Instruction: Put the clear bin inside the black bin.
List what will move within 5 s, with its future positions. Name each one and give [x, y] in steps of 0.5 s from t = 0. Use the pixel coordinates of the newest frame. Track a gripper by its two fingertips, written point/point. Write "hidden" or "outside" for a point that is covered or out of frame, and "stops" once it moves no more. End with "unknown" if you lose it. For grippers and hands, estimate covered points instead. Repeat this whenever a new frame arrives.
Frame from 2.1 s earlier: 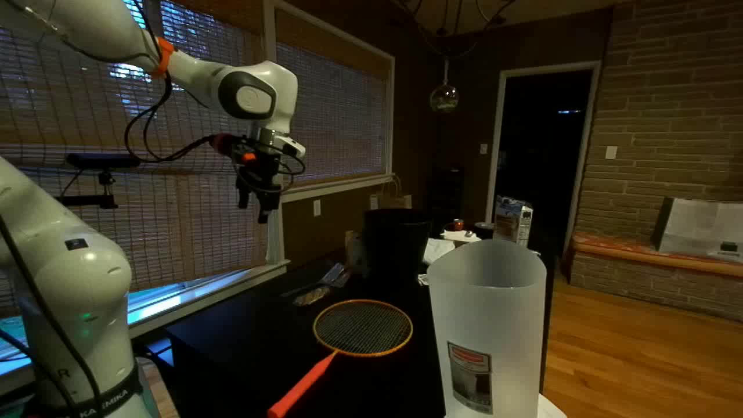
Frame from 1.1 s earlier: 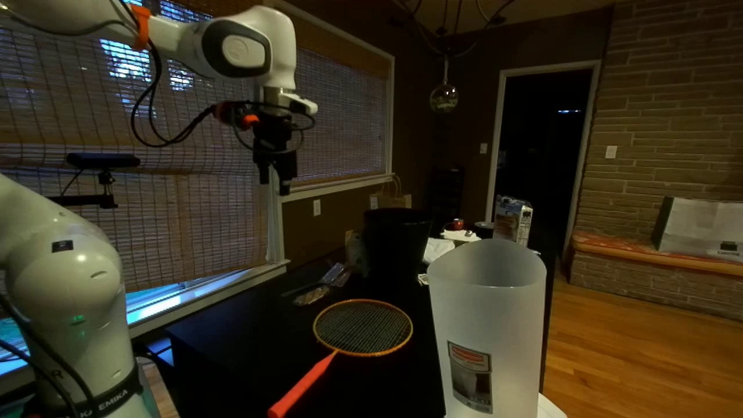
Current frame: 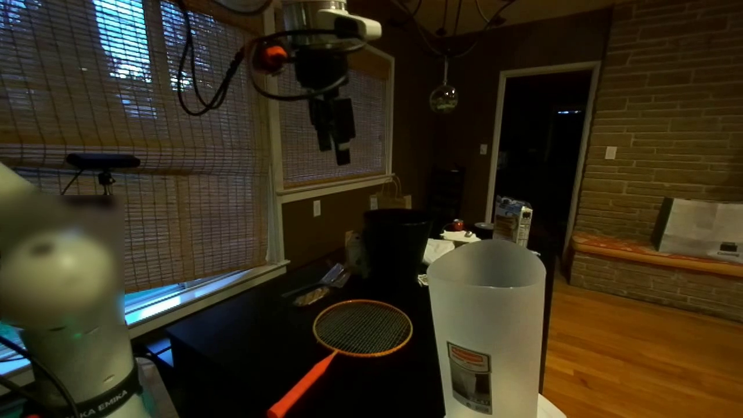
clear plastic bin: [488, 338] [488, 338] [488, 338] [488, 338] [488, 338] [486, 336] [469, 309] [440, 277] [410, 254] [371, 235] [345, 229]
gripper: [346, 164]/[330, 152] [435, 186]/[411, 179] [447, 187]/[422, 181] [456, 257]/[432, 246] [466, 277]/[443, 271] [462, 272]/[454, 270] [444, 247]/[444, 247] [395, 219]/[394, 219] [375, 213]/[375, 213] [333, 203]/[332, 204] [308, 199]/[307, 200]

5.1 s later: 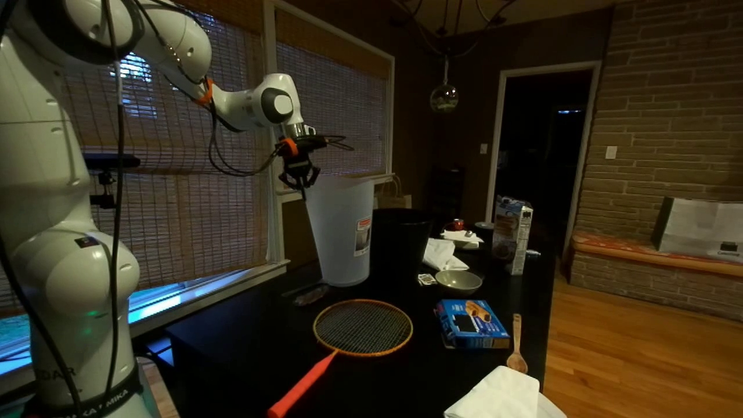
clear plastic bin: [341, 229] [346, 241] [355, 234] [332, 229] [308, 173] [323, 149] [342, 137] [355, 144] [369, 150] [381, 170] [392, 200]
gripper: [308, 199]/[307, 200] [313, 211]/[312, 211] [323, 209]/[322, 209] [303, 201]/[302, 201] [269, 153]/[269, 153] [289, 114]/[288, 115] [303, 117]/[302, 118] [331, 121]/[330, 121] [342, 124]/[341, 125] [357, 149]/[356, 149] [357, 158]/[356, 158]

